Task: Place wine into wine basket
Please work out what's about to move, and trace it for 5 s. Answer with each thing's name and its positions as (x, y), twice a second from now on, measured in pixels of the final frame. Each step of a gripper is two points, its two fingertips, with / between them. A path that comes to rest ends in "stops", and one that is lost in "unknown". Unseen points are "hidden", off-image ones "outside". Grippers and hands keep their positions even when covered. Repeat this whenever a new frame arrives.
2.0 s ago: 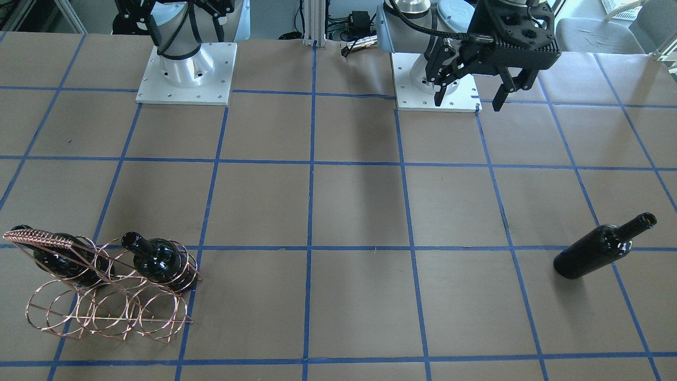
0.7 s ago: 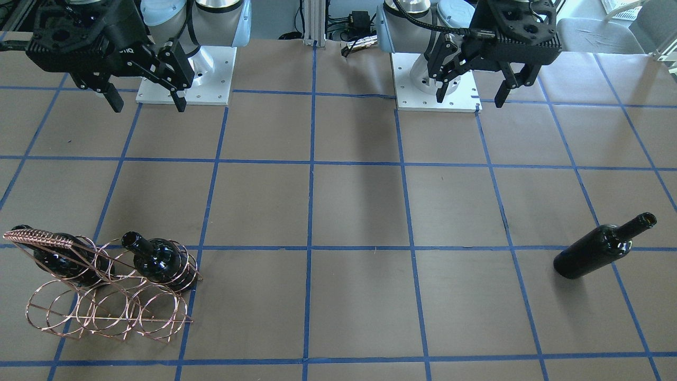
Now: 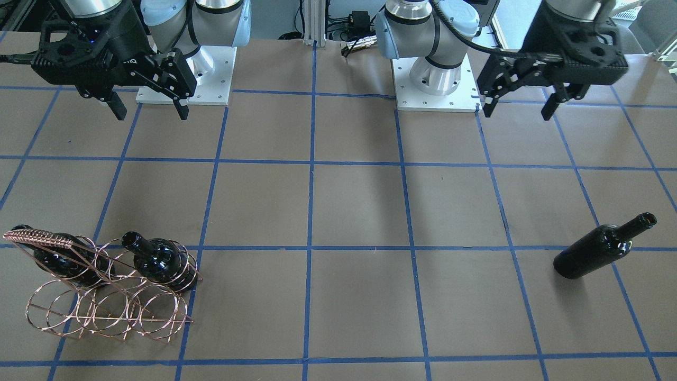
dark wine bottle: (601, 248) (601, 248) (601, 248) (601, 248) (601, 248) (601, 248) (601, 248) (601, 248) (578, 244) (524, 235) (470, 225)
robot's left gripper: (538, 117)/(485, 115) (624, 136)/(572, 130) (667, 174)/(615, 164) outside/(629, 196) (673, 233)/(626, 223) (661, 239)/(622, 231) (652, 238)/(624, 232) (643, 238)/(628, 235) (639, 237)/(624, 233) (596, 233)/(579, 230) (506, 211)/(489, 209)
robot's right gripper: (184, 119)/(125, 119) (183, 121)/(126, 121) (174, 129)/(115, 127) (179, 139)/(121, 138) (183, 151)/(125, 150) (184, 153)/(127, 153) (193, 150)/(136, 149) (210, 147)/(154, 147) (216, 145)/(160, 146) stops

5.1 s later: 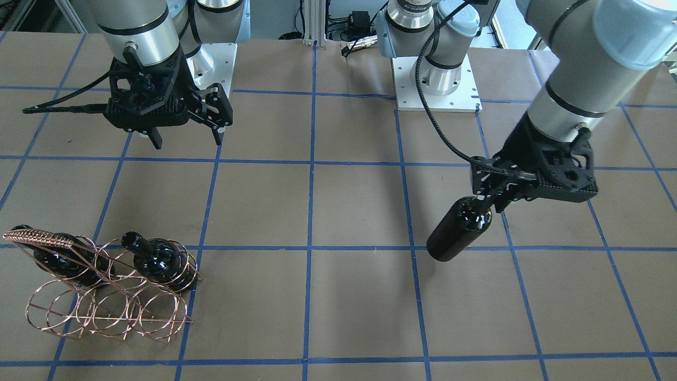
dark wine bottle: (464, 224) (408, 193) (371, 169) (372, 162) (367, 160) stops
robot's left gripper: (494, 208)/(478, 206) (409, 174)/(394, 173) (386, 155)/(371, 153) (386, 148)/(372, 147) (381, 147)/(367, 146) (379, 149)/(365, 148) (389, 149)/(358, 146) (415, 147)/(369, 144) (493, 162)/(443, 158) (548, 170)/(500, 169) (568, 168)/(519, 165)
robot's right gripper: (218, 143)/(162, 146) (217, 137)/(161, 140) (214, 137)/(157, 140) (215, 137)/(158, 141) (215, 137)/(158, 141) (215, 137)/(158, 141) (216, 137)/(160, 140) (244, 129)/(189, 130) (300, 110)/(249, 109) (360, 105)/(313, 103) (394, 119)/(351, 116)

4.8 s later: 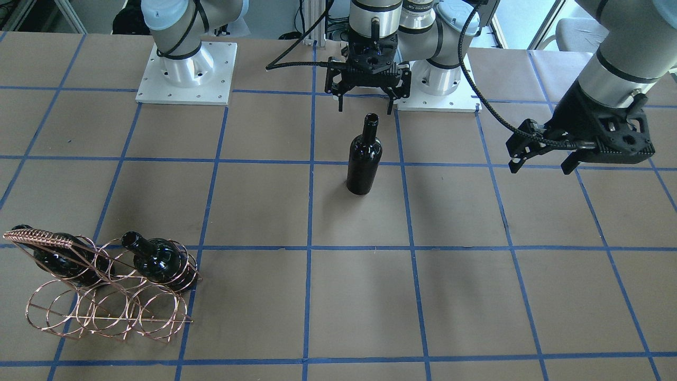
robot's left gripper: (561, 171)/(513, 170) (570, 167)/(520, 162) (575, 168)/(526, 163) (571, 169)/(523, 164) (569, 174)/(521, 169) (569, 174)/(521, 169) (569, 175)/(521, 169) (569, 174)/(521, 169) (572, 170)/(523, 165) (567, 163)/(517, 159) (562, 163)/(512, 160)
robot's right gripper: (385, 111)/(341, 109) (392, 123)/(352, 119) (388, 126)/(357, 124) (375, 129)/(370, 128) (382, 131)/(368, 130) (388, 136)/(357, 134) (380, 138)/(360, 137) (372, 138)/(368, 138) (376, 139)/(363, 138) (386, 137)/(352, 135) (375, 138)/(360, 137)

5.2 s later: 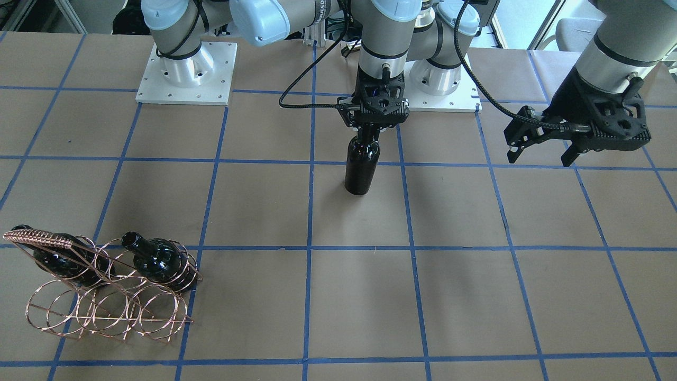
dark wine bottle: (363, 159) (298, 152) (233, 145) (160, 163) (91, 189) (92, 208) (93, 226) (93, 240) (93, 239) (95, 235) (102, 238)
robot's left gripper: (561, 163)/(512, 160) (560, 163)/(511, 160) (556, 161)/(506, 158) (524, 151)/(472, 147) (501, 144)/(449, 139) stops
robot's right gripper: (374, 138)/(360, 137) (356, 135)/(340, 135) (251, 119)/(233, 121) (129, 128)/(109, 132) (73, 161)/(48, 167) (61, 198)/(36, 206) (73, 219)/(49, 229) (71, 218)/(48, 227) (69, 214)/(46, 224) (74, 206)/(52, 216) (79, 206)/(57, 216)

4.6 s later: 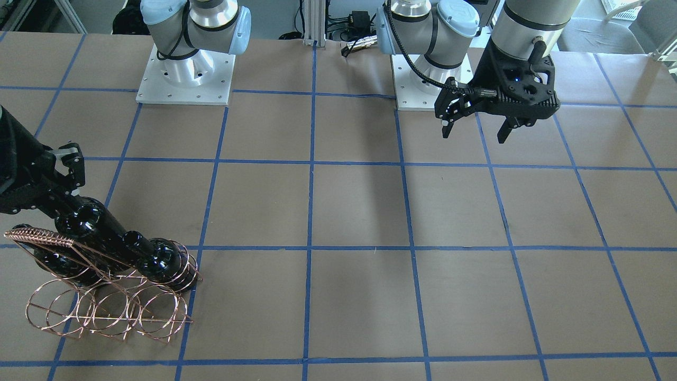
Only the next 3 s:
dark wine bottle: (95, 233) (105, 240) (111, 245) stops
robot's right gripper: (75, 205)/(53, 214) (80, 208)/(58, 218) (90, 218)/(66, 229) (95, 217)/(65, 231) (106, 156)/(52, 172) (169, 96)/(111, 101) (213, 91)/(161, 91)

